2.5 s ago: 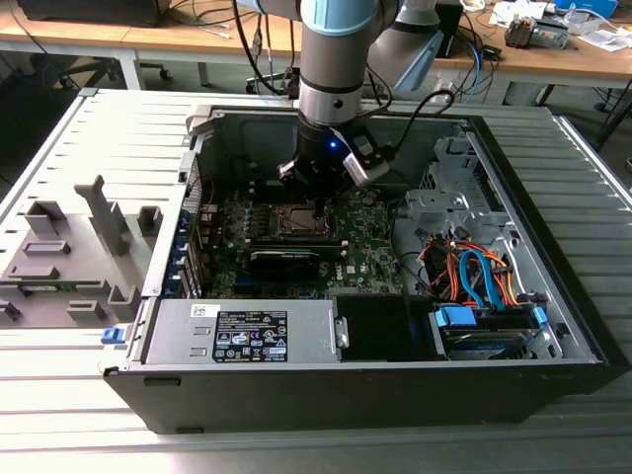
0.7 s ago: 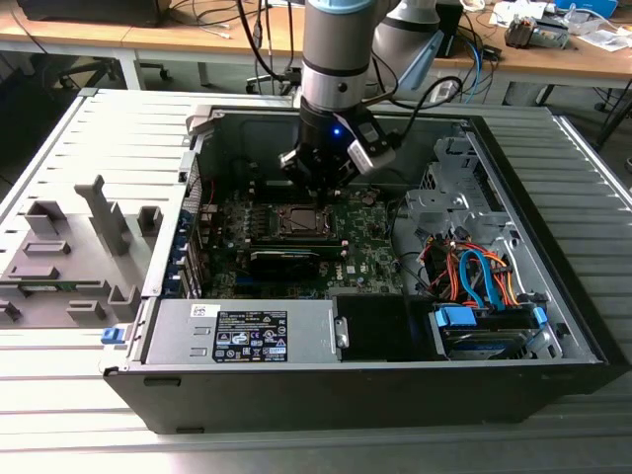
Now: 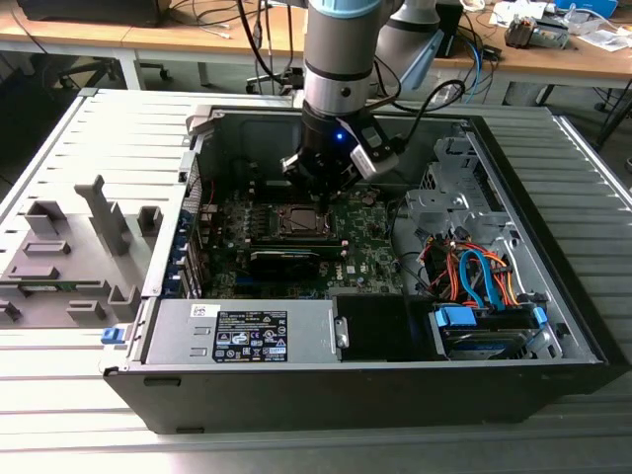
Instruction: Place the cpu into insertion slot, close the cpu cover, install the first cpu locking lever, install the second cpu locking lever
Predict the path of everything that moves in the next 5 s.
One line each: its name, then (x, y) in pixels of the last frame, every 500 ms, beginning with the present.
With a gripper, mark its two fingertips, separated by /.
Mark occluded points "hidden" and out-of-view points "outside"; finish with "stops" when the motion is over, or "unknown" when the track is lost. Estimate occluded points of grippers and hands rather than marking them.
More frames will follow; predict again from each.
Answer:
gripper: (322, 212)/(322, 212) (324, 220)/(323, 220) (324, 225)/(324, 225) (324, 230)/(324, 230) (326, 235)/(326, 235) (329, 237)/(328, 237) (328, 238)/(328, 238) (322, 237)/(322, 237) (310, 236)/(309, 236) (298, 236)/(298, 236) (291, 237)/(290, 237)

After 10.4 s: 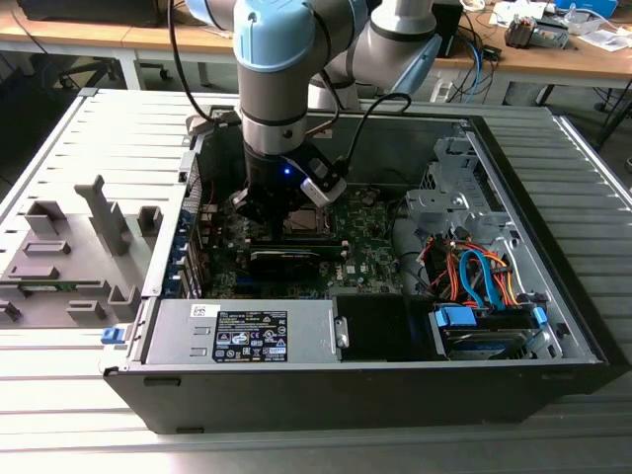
gripper: (276, 230)/(276, 230) (276, 221)/(276, 221) (285, 220)/(284, 220) (300, 220)/(300, 220) (306, 220)/(305, 221) (306, 228)/(306, 228) (309, 231)/(309, 231) (309, 233)/(309, 233) (307, 233)/(306, 233) (297, 232)/(297, 232) (280, 230)/(279, 230)

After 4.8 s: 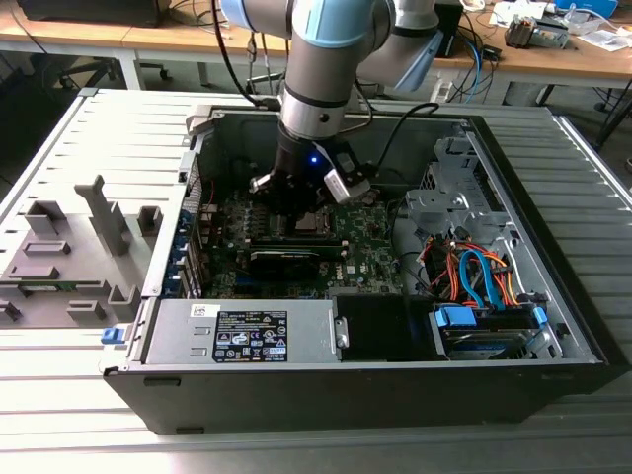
gripper: (288, 231)/(288, 231) (274, 231)/(273, 231) (273, 233)/(273, 233) (273, 233)/(273, 233) (273, 232)/(273, 232) (273, 231)/(273, 231) (273, 231)/(273, 231) (273, 222)/(273, 222) (277, 216)/(277, 217) (286, 214)/(285, 214) (300, 212)/(300, 212)

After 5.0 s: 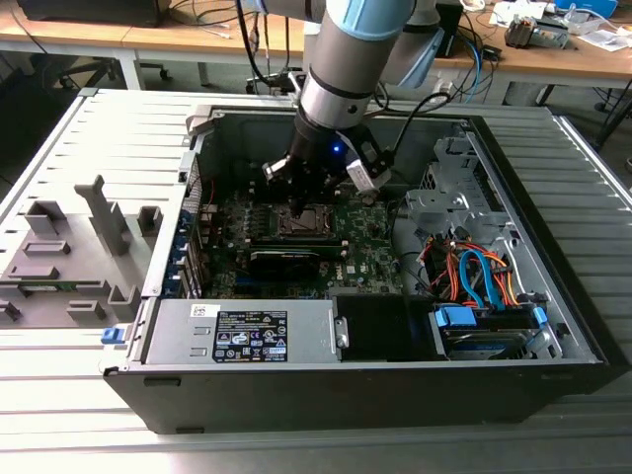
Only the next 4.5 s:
gripper: (300, 212)/(300, 212) (307, 217)/(306, 217) (307, 223)/(307, 223) (308, 224)/(307, 224) (316, 225)/(316, 225) (325, 226)/(324, 226) (327, 225)/(326, 225) (326, 226)/(326, 226) (325, 226)/(325, 226) (321, 229)/(321, 229)

